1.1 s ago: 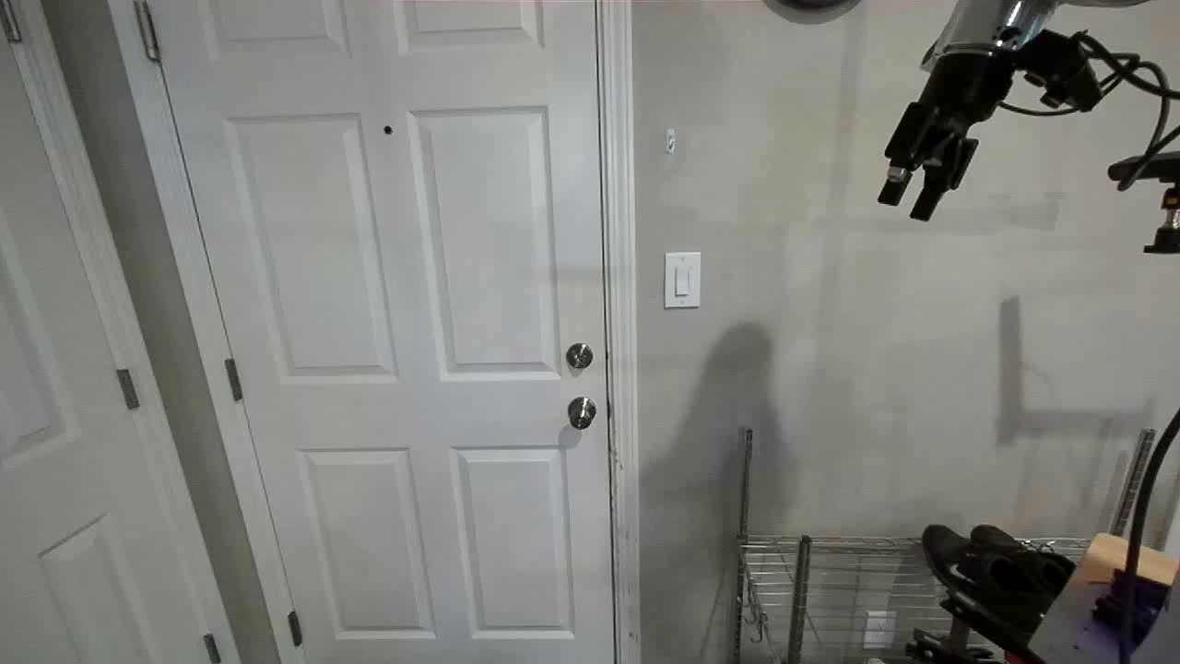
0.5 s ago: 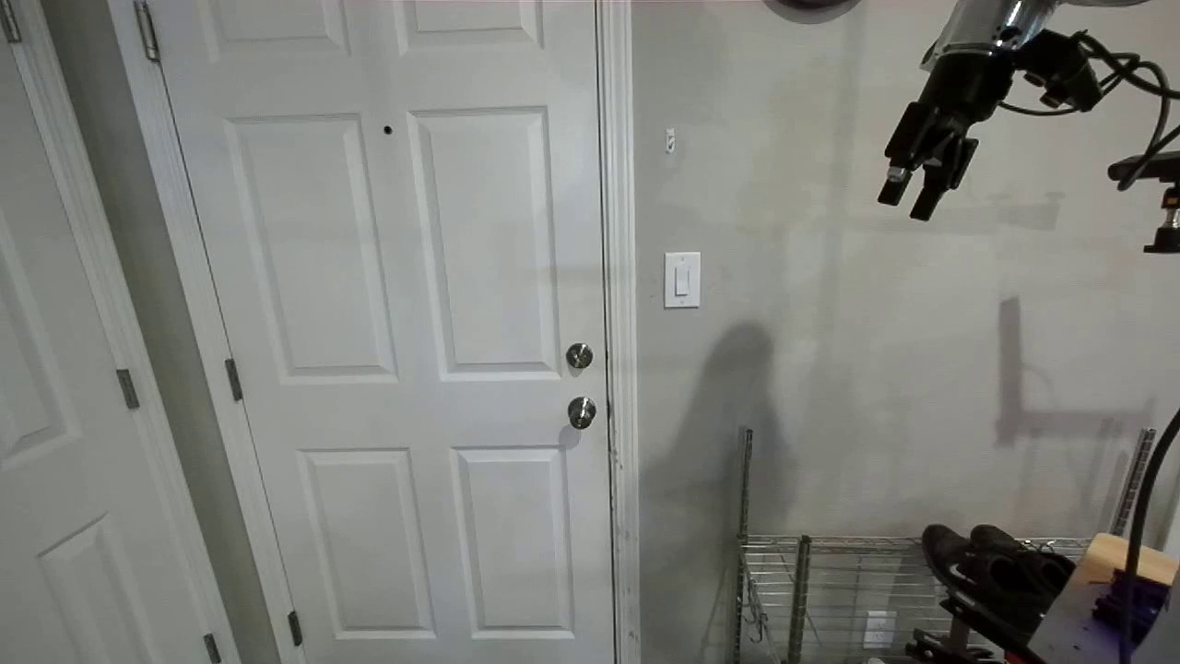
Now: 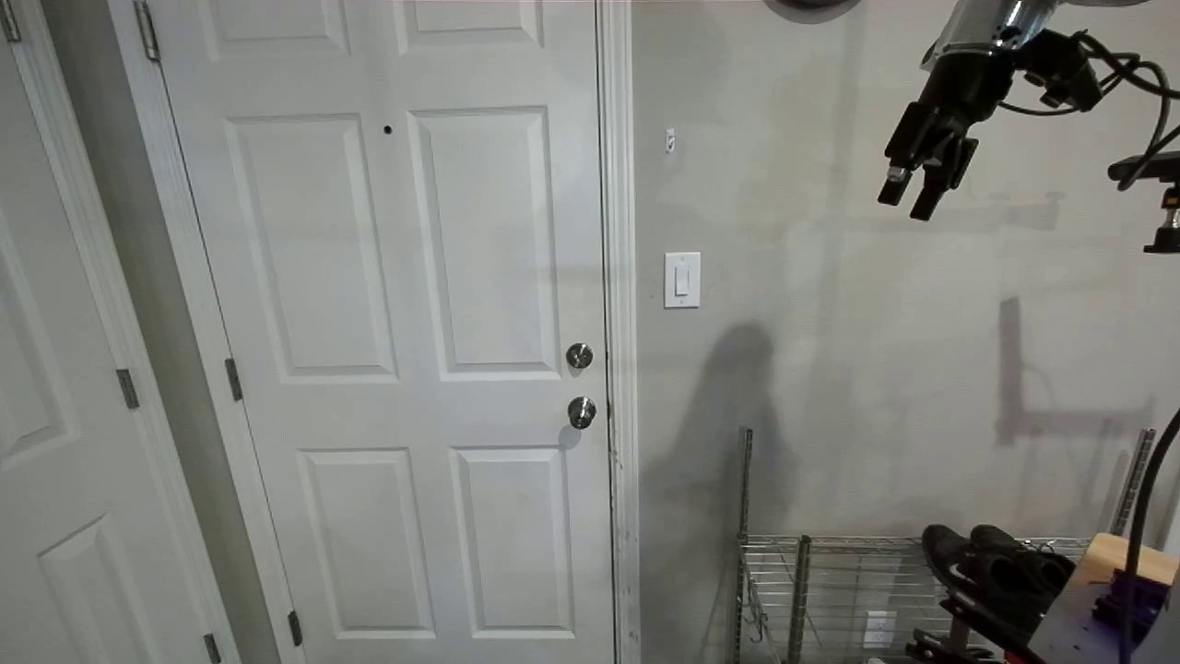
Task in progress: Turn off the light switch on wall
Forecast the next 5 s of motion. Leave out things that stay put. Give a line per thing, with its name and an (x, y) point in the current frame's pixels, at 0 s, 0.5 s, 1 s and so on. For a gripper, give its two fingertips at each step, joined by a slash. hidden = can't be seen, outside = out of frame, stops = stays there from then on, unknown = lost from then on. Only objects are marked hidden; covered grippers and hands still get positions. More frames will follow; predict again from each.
gripper: (920, 219)/(888, 206) (907, 231)/(880, 217) (817, 252)/(800, 240) (755, 271)/(746, 266) (726, 278)/(725, 278) (716, 285)/(715, 285) (717, 283)/(716, 284) (717, 287)/(716, 288) (717, 288)/(716, 289) (711, 291)/(710, 292) (687, 297)/(686, 298)

